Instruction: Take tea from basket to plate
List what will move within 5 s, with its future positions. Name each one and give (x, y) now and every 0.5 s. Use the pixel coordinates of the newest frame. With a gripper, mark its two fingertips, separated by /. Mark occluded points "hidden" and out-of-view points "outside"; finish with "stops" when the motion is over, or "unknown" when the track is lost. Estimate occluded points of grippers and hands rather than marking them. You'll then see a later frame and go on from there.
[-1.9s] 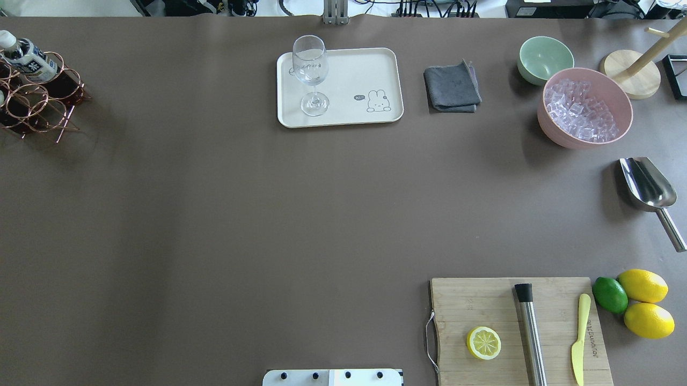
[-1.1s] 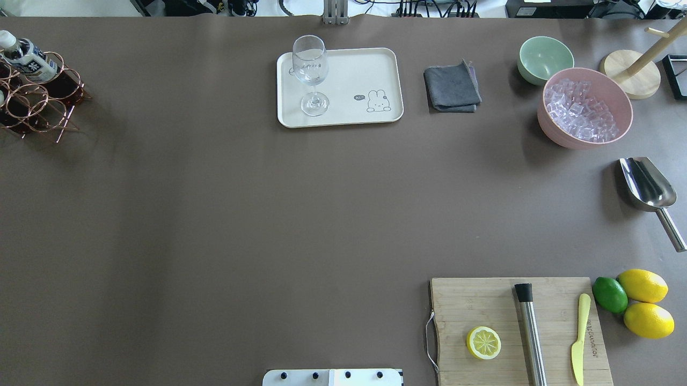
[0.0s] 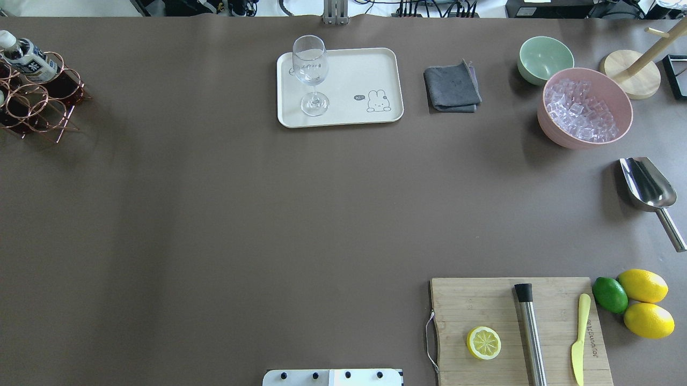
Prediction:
copper wire basket: (30, 96) (30, 96) (30, 96) (30, 96) (30, 96) (30, 96) (30, 97) (30, 97) (26, 103) (31, 116) (65, 153)
tea bottle with white cap: (42, 69) (42, 69) (42, 69) (42, 69) (42, 69) (42, 69) (42, 69) (41, 69) (37, 73) (42, 83) (83, 116)
tea bottle with white cap: (6, 106) (6, 106) (6, 106) (6, 106) (6, 106) (6, 106) (6, 106) (6, 107) (3, 116) (5, 130) (28, 160)
tea bottle with white cap: (2, 73) (2, 73) (2, 73) (2, 73) (2, 73) (2, 73) (2, 73) (2, 74) hidden hidden (12, 122)
robot's right gripper: outside outside outside outside outside outside (664, 101)/outside (586, 98)/(612, 91) (527, 130)/(545, 114) (496, 179)/(504, 147) (485, 171)/(496, 131)

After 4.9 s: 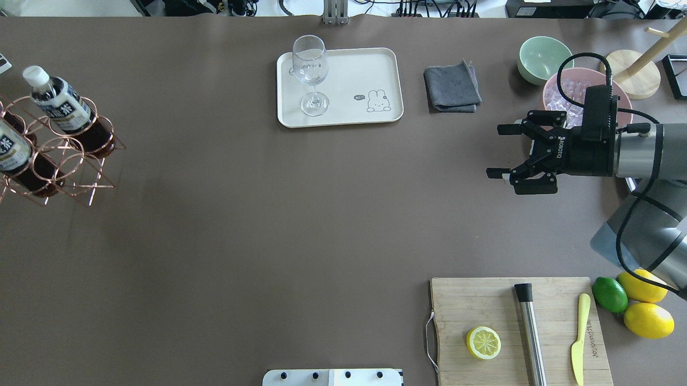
copper wire basket: (56, 150) (138, 180) (214, 207) (253, 212) (285, 214) (301, 205) (312, 206) (307, 207) stops
tea bottle with white cap: (72, 113) (170, 146) (261, 176) (301, 185) (334, 189) (347, 180) (356, 182) (350, 185) stops
tea bottle with white cap: (17, 157) (115, 192) (205, 223) (248, 228) (284, 229) (298, 218) (307, 219) (302, 224) stops
tea bottle with white cap: (3, 119) (86, 149) (164, 175) (207, 179) (243, 180) (255, 175) hidden hidden hidden hidden hidden
robot's left gripper: outside (24, 124)/(30, 111) (171, 162)/(174, 149) (249, 180)/(252, 167) (271, 176)/(273, 164) (297, 171)/(299, 160) (323, 202)/(325, 191) (304, 210)/(306, 200) (289, 211)/(291, 200) (288, 195)/(290, 185) (299, 189)/(300, 179)
robot's right gripper: (487, 171)/(497, 132) (477, 177)/(488, 136) (478, 181)/(488, 140) (478, 182)/(488, 140) (479, 182)/(489, 140) (483, 184)/(493, 142) (476, 189)/(485, 146) (455, 193)/(466, 149) (430, 191)/(443, 146) (424, 188)/(437, 142) (423, 184)/(438, 137)

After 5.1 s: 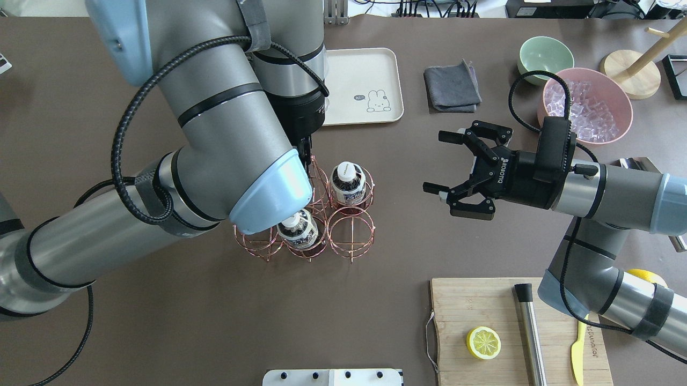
robot's left gripper: (299, 189)/(300, 179) (302, 189)/(303, 179) (303, 189)/(304, 179) (305, 189)/(306, 179) (306, 189)/(307, 179) (312, 201)/(313, 191) stops
robot's right gripper: (423, 183)/(438, 137) (423, 182)/(438, 136) (405, 183)/(423, 135) (368, 186)/(391, 140) (362, 188)/(386, 144) (351, 190)/(376, 147) (347, 189)/(372, 148) (344, 185)/(368, 149) (340, 187)/(363, 153) (340, 182)/(357, 159) (343, 176)/(352, 162)

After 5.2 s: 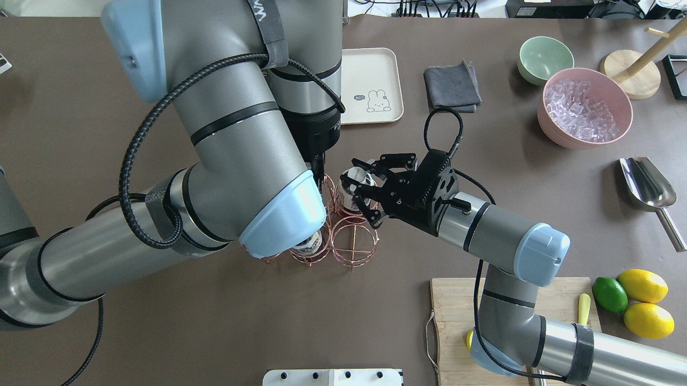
copper wire basket: (310, 218) (309, 219) (309, 219) (309, 220) (309, 221) (308, 220) (302, 214) (269, 173) (196, 128) (103, 95) (60, 89)
tea bottle with white cap: (355, 190) (355, 186) (359, 173) (365, 159) (393, 135) (413, 98) (402, 60) (383, 46) (375, 57) (375, 73) (375, 74)
tea bottle with white cap: (304, 236) (303, 238) (303, 239) (303, 239) (302, 240) (300, 240) (293, 234) (254, 197) (174, 149) (71, 109) (29, 96)
tea bottle with white cap: hidden hidden hidden hidden hidden hidden hidden (216, 150) (141, 103) (47, 65) (17, 55)
robot's left gripper: (310, 204)/(312, 194) (310, 204)/(311, 194) (310, 205)/(311, 195) (310, 204)/(311, 195) (308, 205)/(309, 196) (303, 208)/(304, 198) (279, 192)/(281, 183) (225, 132)/(228, 123) (94, 82)/(100, 73) outside outside
robot's right gripper: (343, 176)/(352, 163) (342, 171)/(352, 157) (345, 152)/(356, 137) (350, 133)/(362, 116) (377, 109)/(389, 94) (417, 68)/(428, 57) (395, 17)/(406, 8) outside (372, 28)/(384, 21) (372, 39)/(384, 32) (366, 45)/(389, 32)

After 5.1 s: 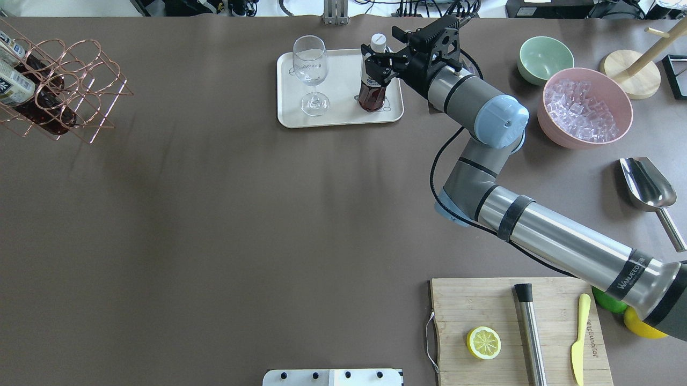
copper wire basket: (54, 88) (55, 83) (61, 86) (69, 87) stops
tea bottle with white cap: (24, 94) (29, 88) (35, 89) stops
tea bottle with white cap: (13, 54) (18, 49) (21, 49) (27, 47) stops
robot's right gripper: (364, 48)/(392, 31) (364, 50)/(398, 29) (369, 59)/(402, 38) (376, 101)/(409, 79) (415, 162)/(447, 141) (493, 195)/(528, 179) (613, 193)/(659, 186) outside outside outside outside

